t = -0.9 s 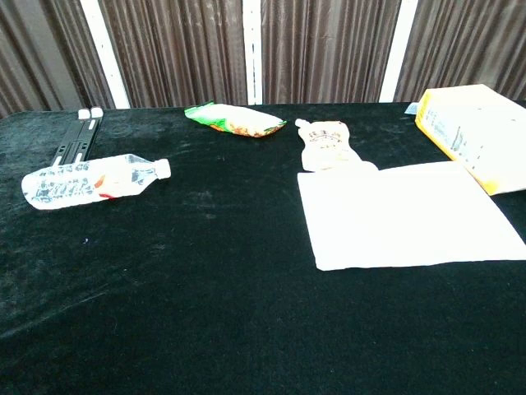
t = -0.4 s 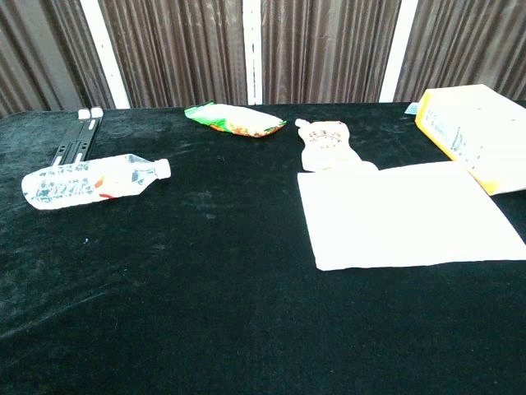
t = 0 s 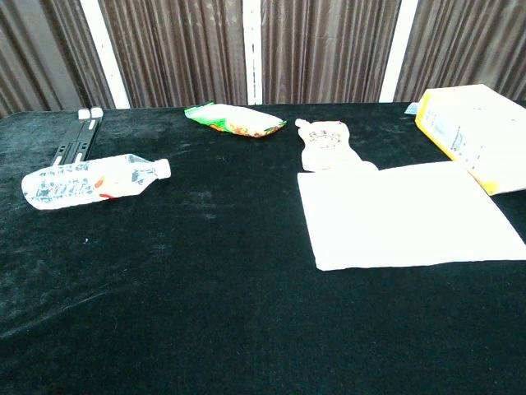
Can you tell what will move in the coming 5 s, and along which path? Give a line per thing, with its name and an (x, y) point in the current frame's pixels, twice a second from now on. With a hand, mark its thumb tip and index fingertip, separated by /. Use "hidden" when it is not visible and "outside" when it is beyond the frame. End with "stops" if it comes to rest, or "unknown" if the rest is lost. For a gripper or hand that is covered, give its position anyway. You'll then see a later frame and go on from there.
notebook with yellow cover: (406, 216) (406, 216) (406, 216) (406, 216) (406, 215) (406, 214) (407, 198) (410, 184) (429, 173) (441, 180) (442, 187)
white spouted drink pouch: (330, 148) (330, 148) (330, 148) (330, 148) (330, 148) (330, 147) (328, 139) (328, 135) stops
right robot hand: outside (447, 246)/(403, 147) (398, 264)/(370, 176) (380, 270)/(360, 188) (376, 269)/(359, 190) (372, 269)/(361, 191) (375, 227)/(361, 167) (382, 203)/(367, 146) (408, 185)/(407, 125) (449, 169)/(461, 108) (496, 170)/(500, 95)

